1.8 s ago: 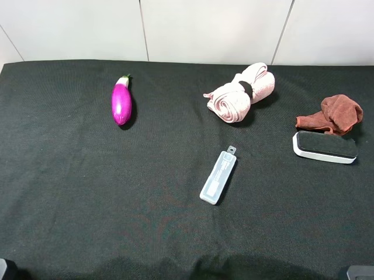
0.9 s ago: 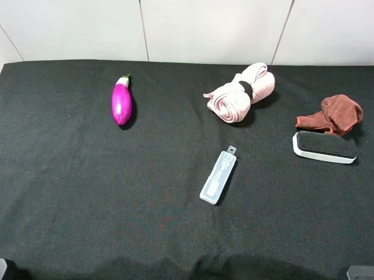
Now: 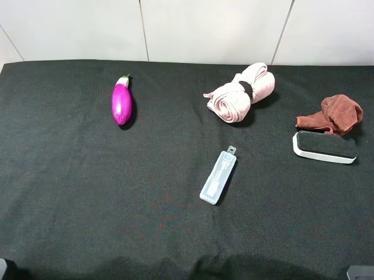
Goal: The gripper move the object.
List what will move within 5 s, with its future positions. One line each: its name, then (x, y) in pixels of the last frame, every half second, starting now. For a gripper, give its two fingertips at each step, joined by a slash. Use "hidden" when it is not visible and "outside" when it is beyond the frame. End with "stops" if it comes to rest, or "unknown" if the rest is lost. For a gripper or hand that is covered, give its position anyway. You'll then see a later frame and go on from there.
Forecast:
black robot gripper: outside outside (55, 121)/(49, 132) (91, 121)/(84, 131) (140, 126)/(133, 135) (179, 139)/(177, 147) (185, 145)/(204, 164) (180, 139)/(221, 171) (194, 150)/(232, 178) (199, 159)/(236, 182) (200, 163)/(236, 184)

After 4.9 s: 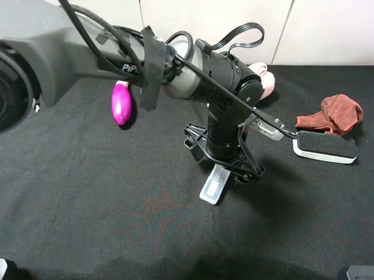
clear plastic case: (219, 177) (219, 177) (218, 177) (217, 177) (217, 177) (221, 167) (227, 151) (238, 130) (230, 106) (201, 89) (157, 85)
black robot gripper: (200, 163)/(236, 184) (203, 166)/(233, 183) (207, 169)/(230, 182) (210, 171)/(225, 180) (210, 171)/(225, 180) (213, 163)/(229, 171) (220, 148)/(238, 157) (230, 127)/(249, 136) (223, 103)/(242, 113) (193, 84)/(214, 94) (151, 77)/(171, 87)

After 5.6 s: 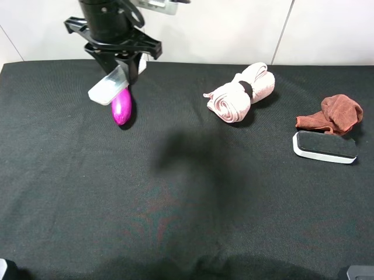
clear plastic case: (117, 81) (100, 79) (83, 78) (78, 81) (83, 88) (89, 96) (90, 97) (91, 100) (92, 104) stops
black robot gripper: (111, 75)/(131, 83) (94, 74)/(114, 81) (77, 73)/(97, 79) (72, 76)/(91, 81) (77, 84)/(94, 88) (83, 93)/(98, 96) (84, 94)/(99, 97) (79, 94)/(102, 97) (74, 94)/(105, 98) (69, 96)/(108, 99) (70, 91)/(110, 93)

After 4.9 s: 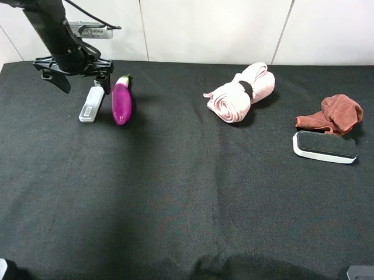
black robot gripper: (67, 93)/(108, 94) (67, 86)/(108, 87) (51, 66)/(97, 68) (35, 61)/(72, 65) (23, 72)/(43, 78) (12, 82)/(15, 91) outside outside outside outside outside

